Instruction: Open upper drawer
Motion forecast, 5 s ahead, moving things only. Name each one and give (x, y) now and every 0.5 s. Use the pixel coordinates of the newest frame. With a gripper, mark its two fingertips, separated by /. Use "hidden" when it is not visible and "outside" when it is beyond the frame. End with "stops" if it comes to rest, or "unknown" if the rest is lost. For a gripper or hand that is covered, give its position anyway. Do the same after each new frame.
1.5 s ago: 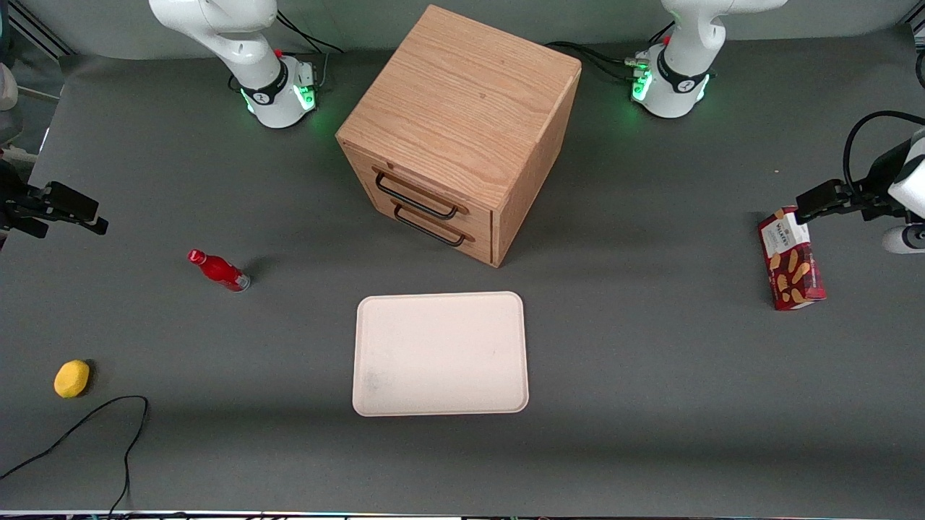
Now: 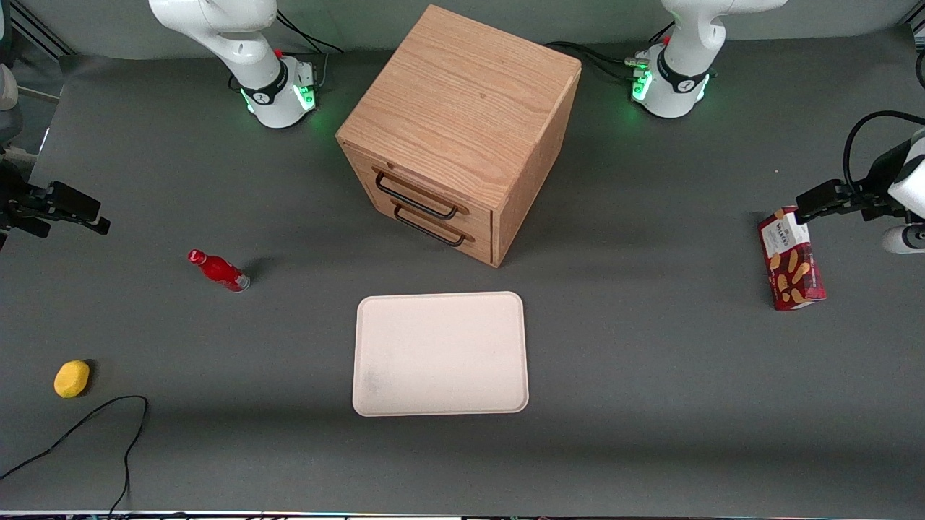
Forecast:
gripper: (51, 233)/(106, 230) (68, 236)/(123, 231) (77, 248)/(132, 243) (80, 255)/(135, 249) (110, 290)/(165, 281) (161, 296)/(218, 280) (235, 279)/(290, 254) (301, 265)/(348, 229) (340, 252)/(377, 209) (343, 250)/(373, 205) (363, 236)/(394, 193)

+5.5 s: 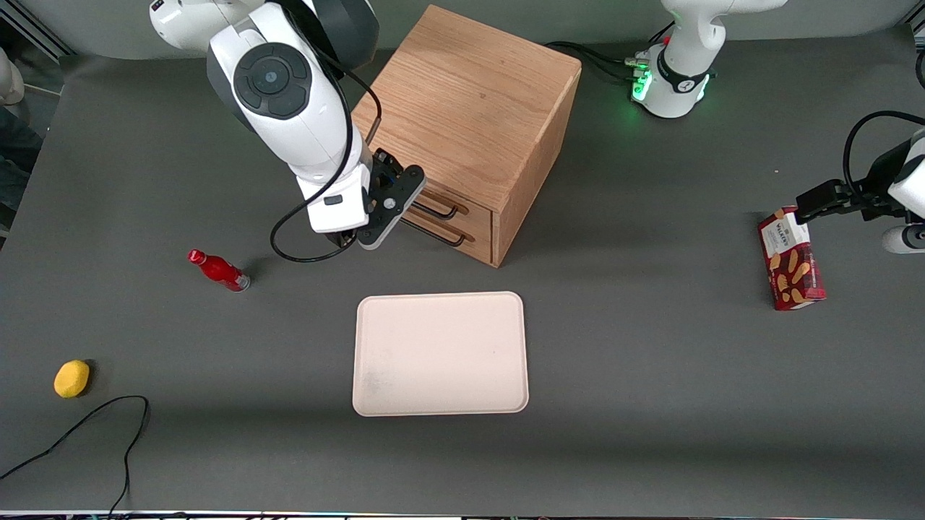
gripper: (359, 236)/(391, 194) (365, 229)/(396, 186) (367, 228)/(396, 184) (376, 227)/(404, 183) (384, 232)/(410, 190) (387, 232)/(412, 192) (385, 236)/(410, 197) (386, 239)/(411, 201) stops

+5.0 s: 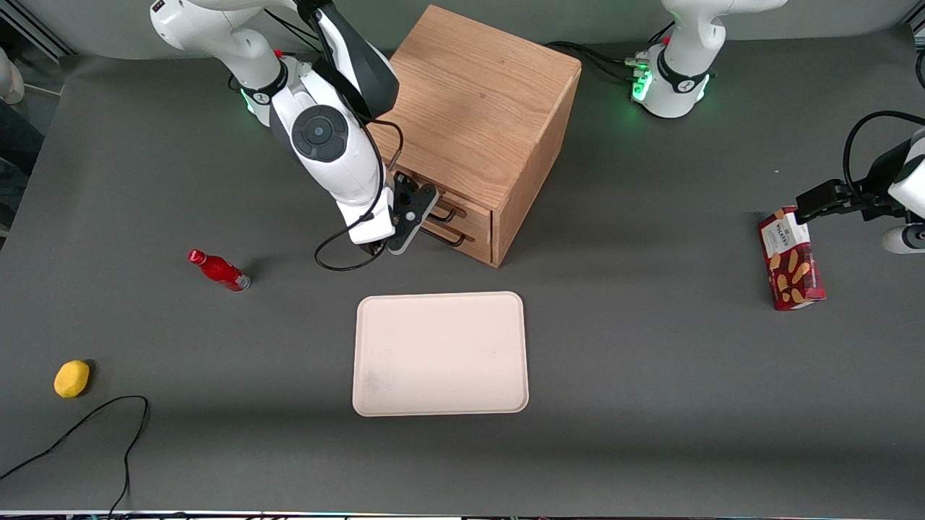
wooden upper drawer with black handle: (447, 146) (443, 151) (434, 166) (429, 174) (424, 182) (418, 193) (413, 202) (408, 209) (404, 216) (399, 223) (395, 230)
gripper: (385, 245)/(410, 208) (384, 252)/(409, 215) (374, 265)/(399, 228) (370, 272)/(396, 234) (362, 283)/(389, 246) (348, 294)/(378, 258) (342, 304)/(373, 267) (335, 312)/(367, 276) (324, 319)/(357, 284) (319, 325)/(353, 290) (314, 333)/(348, 299)

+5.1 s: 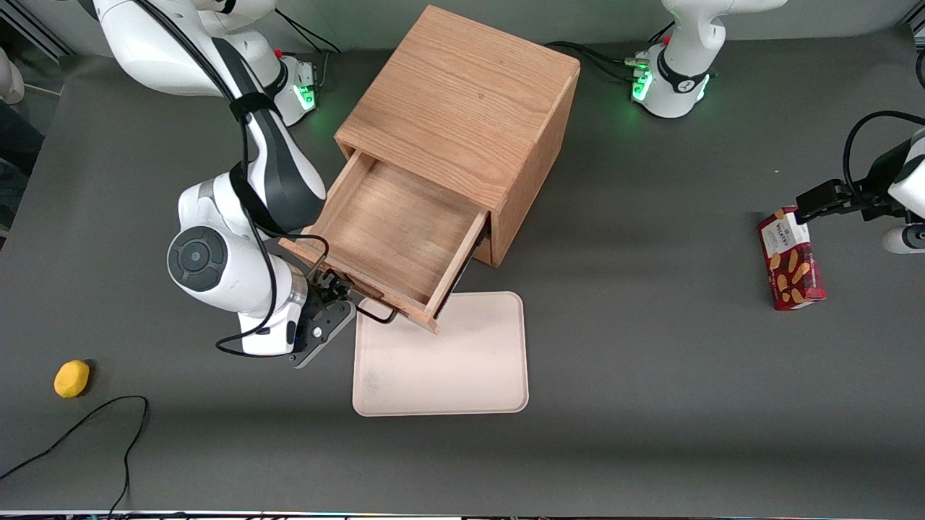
gripper: (313, 334)/(347, 300) (314, 338)/(347, 302) (312, 343)/(343, 305) (315, 351)/(346, 312) (311, 359)/(342, 320) (311, 359)/(342, 321) (310, 358)/(341, 319) (290, 349)/(323, 309) (263, 318)/(300, 275) (209, 283)/(255, 238) (171, 225)/(227, 197)

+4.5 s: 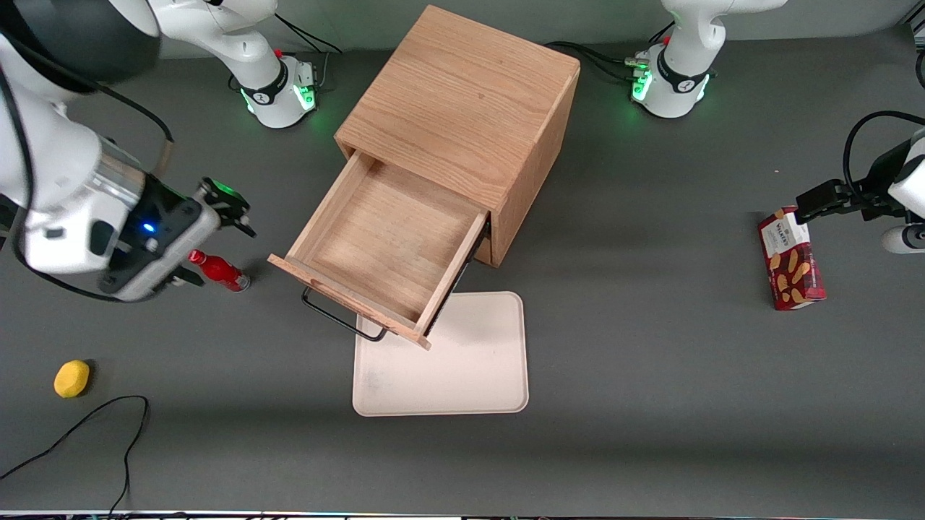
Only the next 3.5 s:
gripper: (204, 280)/(251, 235) (169, 222)/(226, 194) (93, 209)/(152, 192) (57, 209)/(114, 199) (48, 210)/(102, 202) (54, 213)/(108, 207) (52, 223)/(107, 218) (51, 221)/(106, 216)

